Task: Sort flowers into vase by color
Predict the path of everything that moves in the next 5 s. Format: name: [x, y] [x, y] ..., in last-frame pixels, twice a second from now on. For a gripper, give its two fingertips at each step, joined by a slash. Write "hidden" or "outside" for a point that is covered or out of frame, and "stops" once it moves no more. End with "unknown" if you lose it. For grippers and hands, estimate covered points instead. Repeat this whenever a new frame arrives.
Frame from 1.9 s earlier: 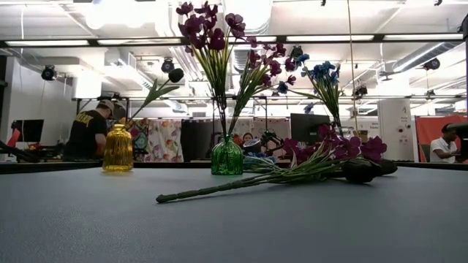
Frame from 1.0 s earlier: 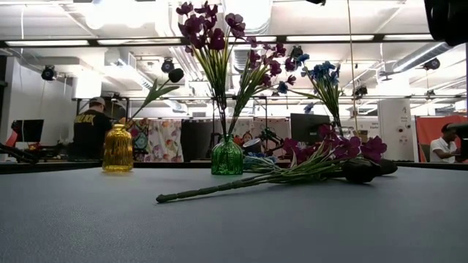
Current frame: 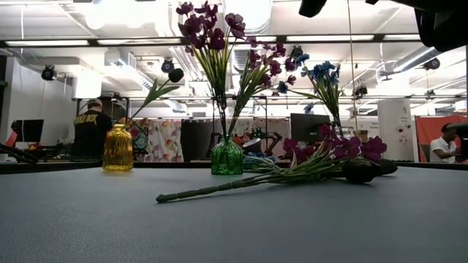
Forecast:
blue flower bunch: hidden hidden hidden [243, 7] [247, 7] [249, 7] [246, 7] [284, 6] [323, 12] [336, 32] [344, 49]
robot's right gripper: outside outside outside outside outside outside outside outside [319, 28]/[320, 29] [334, 54]/[335, 55] [340, 70]/[341, 70]

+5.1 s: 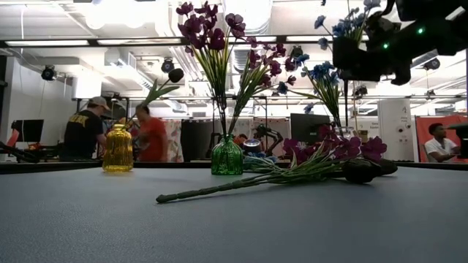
blue flower bunch: [346, 53] [346, 55] [333, 91] [338, 92] [342, 93] [347, 93] [352, 93] [355, 93] [359, 92] stops
robot's left gripper: outside outside outside outside outside outside outside outside [85, 36]/[63, 13] [82, 41]/[61, 18] [84, 40]/[64, 17]
robot's right gripper: [342, 74]/[343, 75] [341, 76]/[343, 77] [337, 77]/[346, 80] [335, 75]/[350, 80] [336, 74]/[354, 79] [346, 81]/[364, 87] [347, 85]/[364, 94] [352, 88]/[368, 102] [378, 109]/[387, 121] [375, 140]/[376, 137] [364, 151]/[360, 144]

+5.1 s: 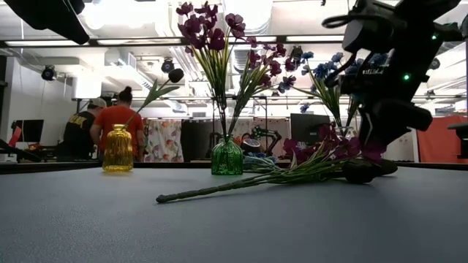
dark tulip: [344, 168] [344, 168] [360, 166] [378, 164] [407, 164] [430, 165] [426, 170] [425, 172] [426, 166] [416, 134] [402, 90]
robot's left gripper: [84, 40]/[64, 17] [83, 40]/[64, 18] [85, 39]/[66, 17] [85, 39]/[66, 17] [85, 39]/[65, 17] [85, 40]/[65, 17] [94, 37]/[78, 16] [97, 29]/[81, 4] [114, 4]/outside outside outside
robot's right gripper: [363, 155]/[359, 147] [363, 174]/[360, 165] [369, 175]/[368, 171] [399, 171]/[399, 170] [452, 160]/[451, 160] outside [442, 158]/[435, 152] [416, 176]/[412, 169] [416, 174]/[416, 173] [434, 134]/[434, 133] [446, 54]/[445, 55]

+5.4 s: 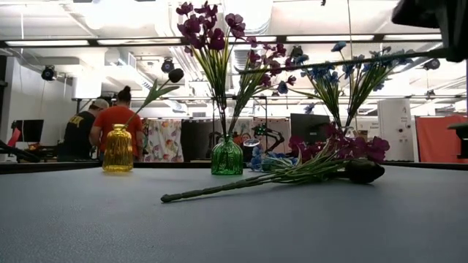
dark tulip: [391, 58] [379, 42] [366, 32] [350, 44] [329, 58] hidden hidden hidden [138, 2] [144, 6] hidden
robot's left gripper: outside [310, 25]/[331, 17] [310, 45]/[318, 45] [308, 57]/[308, 57] [270, 58]/[270, 58] outside outside outside outside outside outside
robot's right gripper: [462, 53]/[461, 54] [408, 37]/[407, 38] [399, 35]/[398, 36] [401, 8]/[385, 21] outside outside outside outside outside outside outside

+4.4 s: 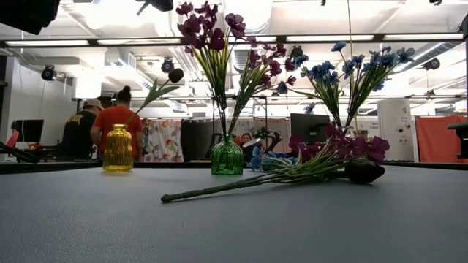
dark tulip: [144, 6] hidden hidden hidden [264, 41] [252, 32] [208, 20] [134, 27] [121, 35] [124, 48] [128, 61]
robot's left gripper: outside outside outside outside outside outside outside [141, 6]/[142, 6] [127, 23]/[128, 23] [131, 35]/[132, 35] [134, 47]/[135, 47]
robot's right gripper: outside outside outside outside outside outside outside outside outside/[282, 1] stops

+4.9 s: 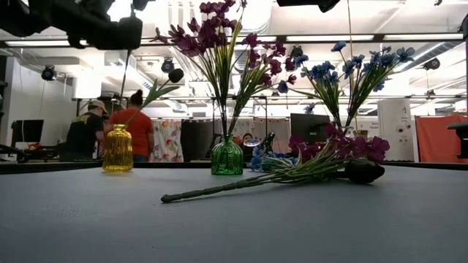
dark tulip: [128, 60] [127, 64] [126, 76] [129, 89] stops
robot's left gripper: [134, 46]/[135, 46] [132, 51]/[134, 51] [128, 55]/[133, 54] [128, 49]/[138, 48] [122, 6]/[133, 5] outside outside outside [206, 67]/[215, 61] [258, 111]/[282, 109] [267, 154]/[292, 160]
robot's right gripper: outside/[279, 1] outside/[279, 1] outside/[279, 1] outside/[279, 1] outside/[280, 3] outside/[312, 5] outside outside outside outside outside/[338, 3]

